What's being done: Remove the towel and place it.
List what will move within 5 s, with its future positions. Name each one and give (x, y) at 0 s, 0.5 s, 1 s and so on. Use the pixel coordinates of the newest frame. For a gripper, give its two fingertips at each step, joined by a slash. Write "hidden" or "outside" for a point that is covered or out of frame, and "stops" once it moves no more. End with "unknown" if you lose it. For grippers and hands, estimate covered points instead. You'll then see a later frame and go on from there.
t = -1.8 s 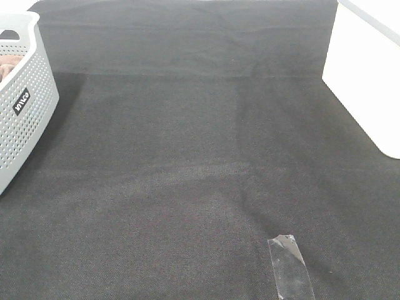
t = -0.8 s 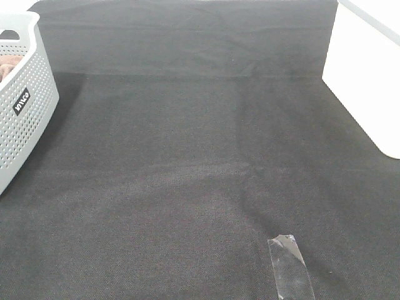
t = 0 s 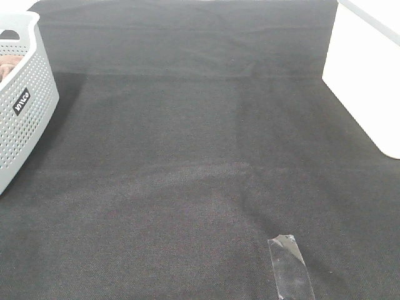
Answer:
brown towel: (7, 66) (7, 66) (7, 66) (7, 66) (7, 66) (7, 66) (7, 66) (7, 66) (8, 64) (9, 48) (33, 44)

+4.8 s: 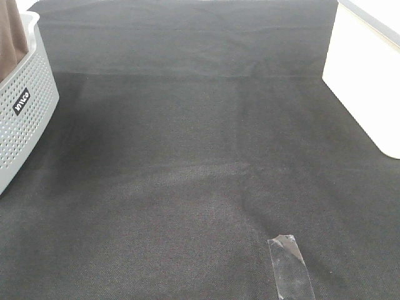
brown towel: (9, 39) (65, 51) (91, 67) (98, 64) (108, 62) (115, 61) (121, 60) (125, 52) (152, 65) (192, 82) (183, 66)
right gripper: outside outside (281, 91)/(300, 67) (235, 101)/(254, 78) (182, 106)/(204, 78) (171, 102)/(189, 80) (168, 97)/(179, 86) (178, 67)/(181, 63) (191, 29)/(193, 25) outside outside

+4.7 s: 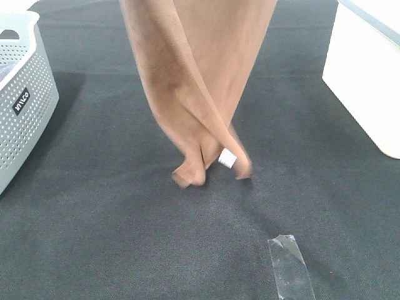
brown towel: (200, 69) (168, 63) (169, 59) (181, 45) (213, 43) (212, 43) (206, 44) (200, 45) (203, 76) (215, 129) (214, 154)
left gripper: outside outside outside outside outside outside outside (82, 7)/(78, 11) (54, 71)/(47, 77) (33, 160)/(28, 167) (34, 196)/(28, 203)
right gripper: outside outside outside outside outside outside outside outside (354, 26)/(359, 32) (360, 102)/(366, 109) (358, 157)/(365, 164)

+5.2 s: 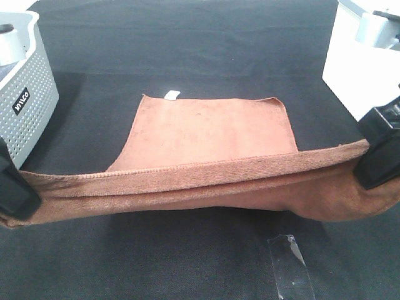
brown towel: (214, 164) (209, 175) (207, 187) (208, 200) (209, 212) (209, 216) stops
left gripper: (35, 208)/(29, 216) (41, 252)/(34, 259) (45, 278)/(37, 285) outside outside outside outside outside outside outside outside
right gripper: (358, 178)/(364, 186) (363, 191)/(371, 199) (367, 198)/(374, 207) outside outside outside outside outside outside (303, 291)/(355, 293) (296, 263)/(350, 269)

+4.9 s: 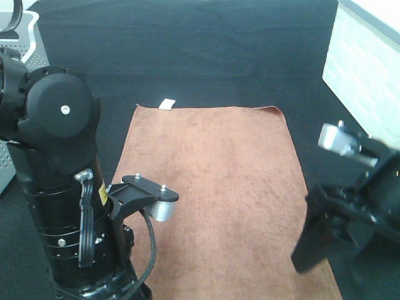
left gripper: outside outside outside (117, 258)/(109, 256) (92, 214)/(54, 199) (81, 186)/(40, 175) (89, 183)/(38, 171) (95, 171)/(41, 160) (97, 160)/(41, 150) (99, 150)/(41, 140) (99, 149)/(43, 139)
right gripper: (298, 270)/(351, 275) (288, 224)/(344, 236) (288, 221)/(344, 234) (292, 220)/(350, 234) (299, 219)/(358, 231) (301, 162)/(359, 170) (302, 144)/(357, 152) (308, 137)/(362, 146) (308, 124)/(362, 132) (309, 112)/(360, 119) (299, 110)/(347, 115)

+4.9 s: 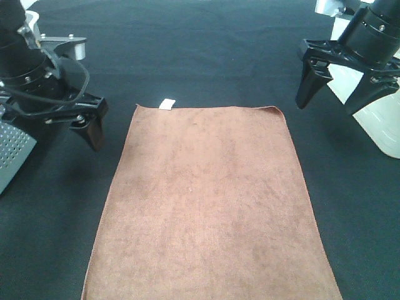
brown towel: (211, 219) (211, 219) (211, 219) (211, 219) (211, 219) (211, 219) (211, 219) (211, 219) (211, 219) (211, 216) (211, 206)
left gripper: (97, 151)/(40, 140) (112, 137)/(63, 130) (133, 128)/(89, 123) (143, 123)/(101, 119) (145, 123)/(105, 120) (143, 124)/(106, 124) (149, 124)/(113, 127) (156, 121)/(125, 124) (156, 123)/(141, 124) (155, 117)/(151, 117) (153, 94)/(148, 94)
right gripper: (300, 108)/(349, 114) (291, 119)/(338, 124) (272, 111)/(311, 115) (262, 118)/(299, 122) (263, 122)/(299, 124) (267, 120)/(302, 120) (262, 119)/(295, 120) (257, 116)/(285, 119) (256, 117)/(270, 118) (255, 110)/(259, 109) (253, 87)/(258, 86)

